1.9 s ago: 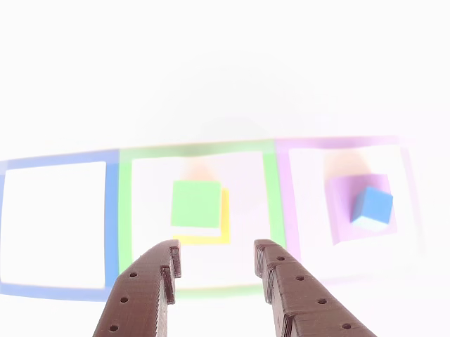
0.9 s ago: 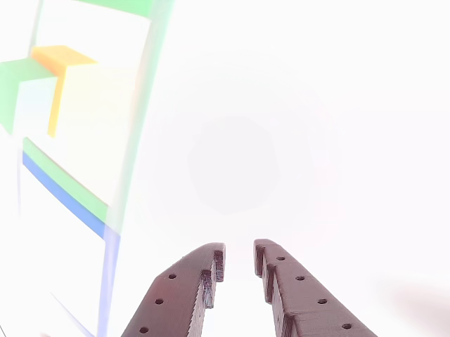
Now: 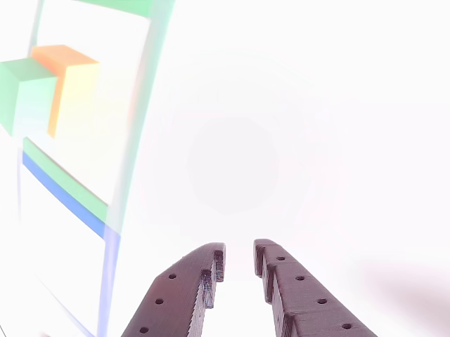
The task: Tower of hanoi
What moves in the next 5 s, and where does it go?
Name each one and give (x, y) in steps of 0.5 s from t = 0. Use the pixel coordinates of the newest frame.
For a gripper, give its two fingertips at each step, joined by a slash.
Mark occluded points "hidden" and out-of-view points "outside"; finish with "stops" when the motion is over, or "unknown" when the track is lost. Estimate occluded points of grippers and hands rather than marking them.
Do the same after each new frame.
small blue cube: hidden hidden hidden hidden hidden hidden (298, 193) (191, 159) (156, 192) (180, 217) (190, 237)
purple square block: hidden hidden hidden hidden hidden (286, 42) (296, 198) (190, 169) (156, 203) (178, 231) (188, 252)
robot gripper: (220, 246)/(259, 242) (220, 246)/(259, 242) (220, 246)/(259, 242) (220, 246)/(259, 242) (220, 246)/(259, 242) (220, 246)/(259, 242) (211, 245)/(259, 242) (164, 243)/(259, 242) (93, 246)/(259, 242) (85, 247)/(259, 242) (79, 248)/(259, 242)

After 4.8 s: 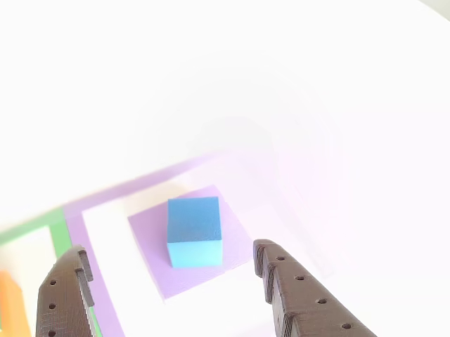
small blue cube: (195, 232) (182, 244) (170, 256) (188, 246) (190, 255) (213, 250) (219, 248) stops
purple square block: (191, 247) (183, 260) (174, 272) (186, 264) (187, 273) (188, 271) (204, 250) (225, 224) (265, 182) (320, 181) (359, 219)
robot gripper: (79, 248)/(259, 242) (78, 248)/(259, 242) (76, 248)/(259, 242) (87, 246)/(259, 242) (135, 243)/(259, 242) (171, 242)/(261, 242) (177, 242)/(262, 242) stops

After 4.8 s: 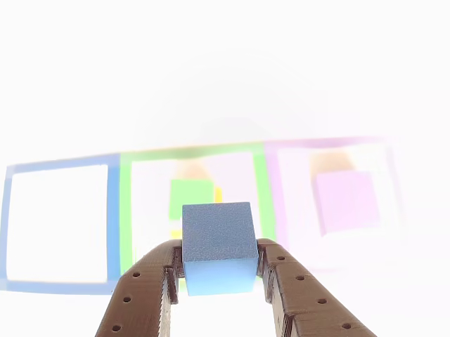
small blue cube: (219, 249) (219, 249) (219, 249) (219, 251) (219, 257) (208, 276) (155, 331) (86, 226) (67, 171) hidden hidden
purple square block: (346, 206) (378, 239) (411, 273) (431, 292) (434, 287) (423, 297) (363, 319) (227, 190) (186, 126) (149, 160) (112, 195)
robot gripper: (177, 242)/(262, 242) (177, 242)/(262, 242) (177, 242)/(262, 242) (174, 242)/(261, 242) (167, 242)/(260, 242) (134, 243)/(259, 242) (109, 244)/(259, 242) (217, 246)/(259, 242) (207, 246)/(259, 243) (127, 255)/(259, 243) (48, 265)/(259, 242)

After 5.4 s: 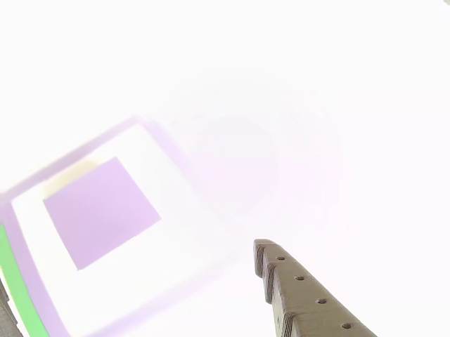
purple square block: (103, 220) (113, 225) (118, 232) (116, 242) (136, 254) (141, 262) (164, 251) (177, 236) stops
robot gripper: (0, 270)/(259, 242) (0, 271)/(259, 242) (0, 272)/(259, 242) (0, 272)/(259, 242) (0, 272)/(259, 242) (17, 262)/(259, 242) (74, 248)/(260, 242) (91, 246)/(262, 242) stops

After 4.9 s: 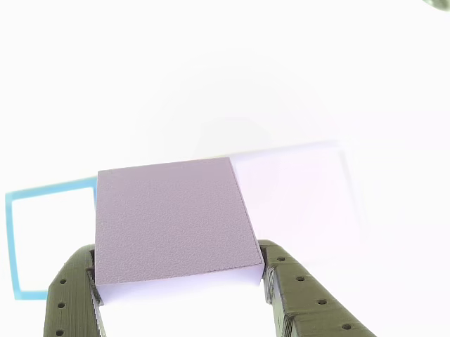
small blue cube: hidden (265, 218) (366, 240) hidden hidden hidden hidden hidden hidden (357, 262) (271, 174)
purple square block: (178, 236) (178, 236) (178, 236) (178, 236) (178, 235) (178, 235) (178, 237) (178, 261) (174, 298) (147, 232) (103, 168)
robot gripper: (91, 246)/(263, 243) (91, 246)/(263, 242) (91, 246)/(263, 242) (91, 246)/(263, 242) (91, 246)/(263, 242) (91, 246)/(263, 242) (87, 246)/(262, 242) (66, 250)/(259, 242) (100, 249)/(259, 242) (189, 244)/(259, 242) (187, 248)/(259, 242)

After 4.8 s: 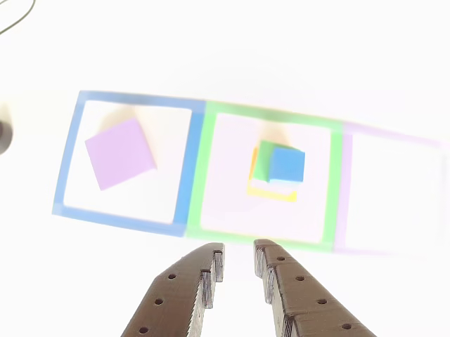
small blue cube: (286, 167) (249, 184) (211, 201) (188, 227) (180, 258) (176, 283) (184, 285) (217, 246) (219, 248) stops
purple square block: (122, 155) (74, 188) (25, 220) (0, 255) (0, 291) (0, 315) hidden (0, 279) (0, 276) (0, 278) (22, 282)
robot gripper: (219, 246)/(259, 242) (137, 250)/(259, 242) (55, 255)/(259, 242) (33, 257)/(259, 242) (33, 257)/(259, 242) (56, 252)/(259, 242) (78, 248)/(259, 242) (88, 247)/(260, 242) (126, 244)/(262, 242) (176, 242)/(262, 242) (176, 243)/(262, 242)

